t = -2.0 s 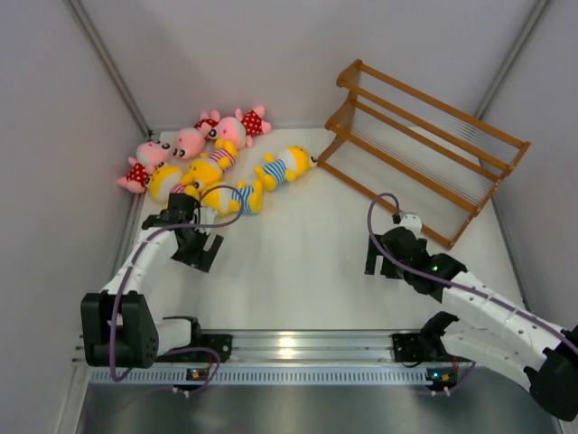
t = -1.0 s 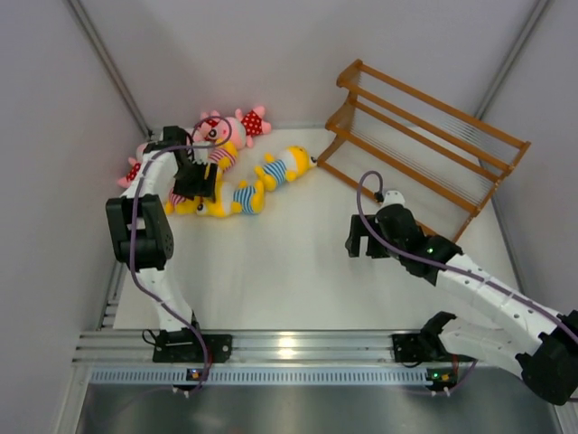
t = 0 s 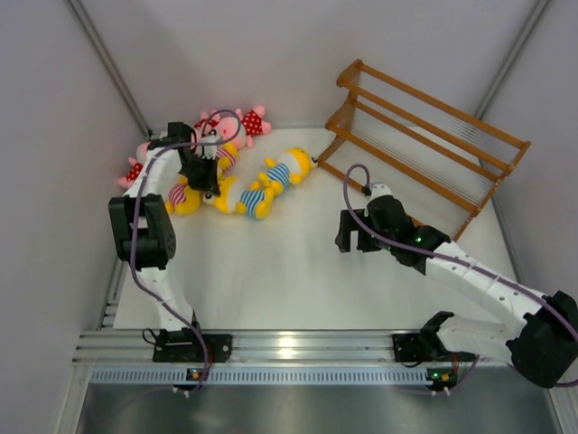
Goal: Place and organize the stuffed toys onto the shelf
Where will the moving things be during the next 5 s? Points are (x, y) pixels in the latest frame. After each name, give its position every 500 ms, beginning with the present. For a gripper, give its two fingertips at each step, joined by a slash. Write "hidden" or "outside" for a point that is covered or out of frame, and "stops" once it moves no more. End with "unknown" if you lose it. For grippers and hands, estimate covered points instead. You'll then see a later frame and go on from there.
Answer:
yellow frog toy with blue stripes: (239, 197) (240, 207) (256, 220) (256, 222) (280, 174) (334, 87) (381, 49) (384, 63) (394, 74) (402, 77) (403, 78)
robot's left gripper: (220, 195)/(220, 195) (217, 198)/(217, 198) (236, 212)/(236, 212) (239, 213)/(239, 213) (212, 179)/(230, 196) (181, 174)/(209, 189) (184, 185)/(211, 199) (189, 188)/(214, 201) (190, 190)/(216, 203) stops
robot's right gripper: (337, 239)/(367, 236) (309, 210)/(335, 201) (273, 214)/(288, 198) (264, 231)/(271, 221) (280, 199)/(280, 198) (356, 85)/(357, 85) (385, 62)/(386, 62) (391, 72)/(392, 72) (395, 86)/(396, 88) (405, 85)/(407, 89) (404, 79)/(416, 96)

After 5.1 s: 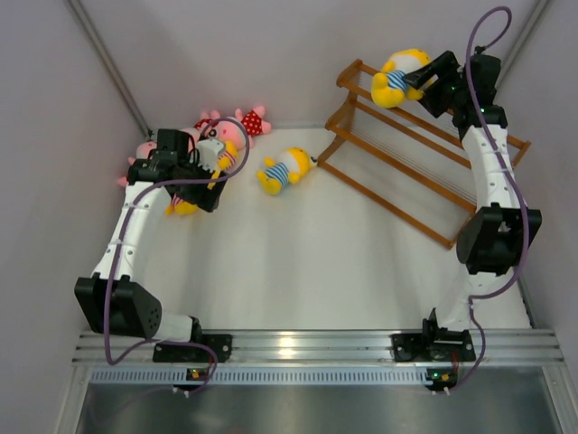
yellow frog toy with blue stripes: (286, 169) (286, 169) (286, 169) (285, 172) (283, 173) (280, 154) (296, 146) (320, 136) (441, 65) (497, 96) (480, 100)
robot's left gripper: (193, 192)/(217, 205) (203, 195)/(226, 208) (249, 161)/(268, 177) (270, 191)/(271, 192) (257, 188)/(258, 188) (261, 184)/(261, 184) (265, 187)/(266, 188) (253, 184)/(268, 197) (242, 183)/(261, 198) (241, 187)/(259, 202) (241, 187)/(259, 203)
robot's right gripper: (404, 79)/(417, 98) (416, 67)/(435, 86) (425, 107)/(452, 118) (414, 140)/(441, 148) (334, 174)/(358, 168) (271, 195)/(292, 184) (278, 180)/(284, 179) (314, 161)/(315, 161) (430, 97)/(431, 97) (485, 118)/(486, 118) (473, 118)/(474, 119)

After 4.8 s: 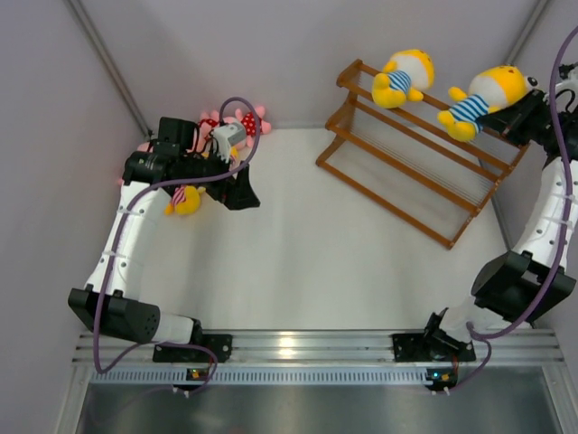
yellow frog toy with blue stripes: (485, 100) (473, 99) (471, 105) stops
yellow frog toy with red stripes: (173, 188) (173, 188) (173, 188) (173, 188) (173, 188) (173, 188) (173, 188) (194, 189) (222, 208) (239, 222) (241, 224)
robot's left gripper: (241, 187)/(259, 202) (241, 188)/(259, 203) (241, 190)/(259, 204) (241, 190)/(259, 205) (237, 191)/(257, 206) (196, 186)/(222, 194) (171, 198)/(197, 205) (189, 204)/(192, 205) (216, 211)/(218, 214) (243, 238)/(244, 240) (244, 239)/(245, 241)
robot's right gripper: (478, 120)/(479, 120) (470, 115)/(471, 116) (470, 116)/(472, 123) (474, 113)/(481, 130) (486, 107)/(503, 125) (491, 106)/(520, 119) (431, 128)/(465, 126) (399, 146)/(429, 139) (313, 200)/(332, 177) (266, 224)/(271, 198) (251, 244)/(254, 218)

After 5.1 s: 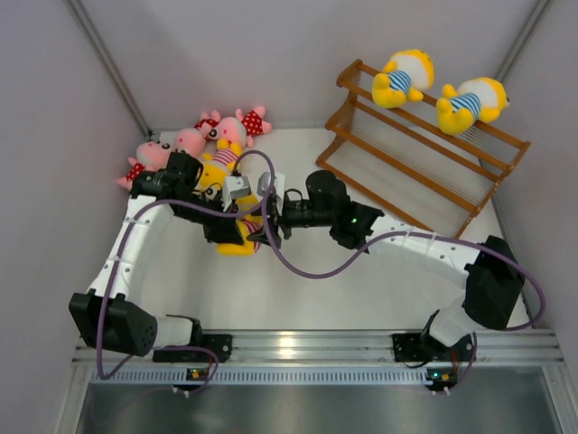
yellow frog toy with red stripes: (241, 224) (239, 224) (238, 224) (245, 219) (303, 197) (296, 185) (281, 188) (266, 195) (273, 209) (267, 212) (319, 157)
robot's left gripper: (244, 239)/(244, 241) (242, 237)/(242, 240) (241, 237)/(242, 240) (238, 218)/(243, 229) (229, 209)/(238, 221) (246, 193)/(258, 208) (255, 184)/(261, 190) (256, 195)/(256, 195) (252, 204)/(252, 204) (250, 203)/(251, 206) (224, 189)/(235, 199)
robot's right gripper: (246, 238)/(249, 216) (244, 236)/(246, 218) (246, 232)/(248, 223) (259, 224)/(259, 224) (310, 196)/(310, 196) (306, 182)/(306, 182) (290, 185)/(290, 185) (283, 202)/(303, 175) (272, 203)/(282, 177) (269, 212)/(270, 211) (313, 171)/(314, 169)

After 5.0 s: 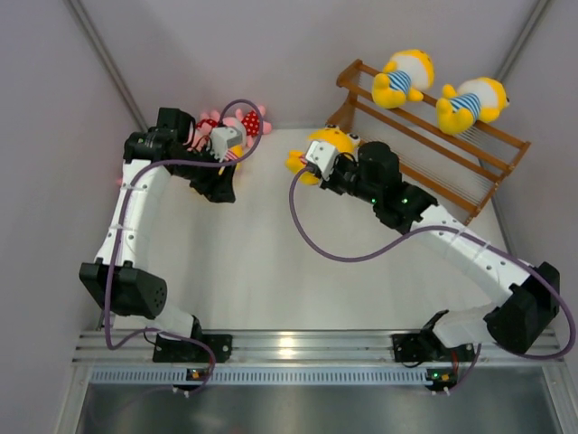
yellow frog toy with red stripes: (322, 153) (361, 126) (373, 128) (382, 135) stops
robot's left gripper: (224, 189)/(235, 199) (224, 189)/(235, 199) (228, 192)/(238, 201) (230, 193)/(240, 201) (230, 193)/(240, 201) (231, 193)/(240, 202) (227, 197)/(238, 206) (220, 202)/(231, 210) (219, 206)/(230, 215) (217, 208)/(229, 217) (205, 175)/(222, 182)
robot's right gripper: (316, 167)/(316, 165) (351, 137)/(352, 136) (363, 138)/(364, 137) (370, 146)/(372, 143) (371, 151)/(384, 139) (368, 154)/(390, 135) (368, 159)/(390, 157) (372, 160)/(386, 165) (384, 151)/(390, 154) (385, 150)/(392, 154) (396, 155)/(407, 160)

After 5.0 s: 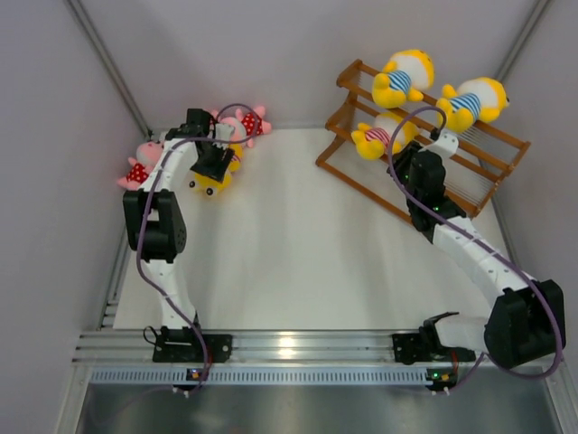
yellow frog toy with red stripes: (216, 169) (215, 168) (234, 195) (263, 225) (266, 229) (282, 230) (348, 205) (409, 183) (430, 177) (442, 169) (442, 169)
robot's left gripper: (205, 175)/(222, 182) (211, 174)/(211, 174) (221, 200)/(221, 200) (247, 228)/(247, 228) (251, 230)/(251, 230) (248, 221)/(249, 234) (244, 220)/(249, 234) stops
robot's right gripper: (396, 155)/(407, 160) (395, 154)/(410, 159) (362, 164)/(389, 149) (316, 217)/(321, 192) (290, 232)/(290, 206) (291, 231)/(291, 230) (373, 196)/(374, 195) (413, 181)/(415, 181) (425, 189)/(427, 189) (439, 179)/(441, 179) (427, 184)/(450, 185)

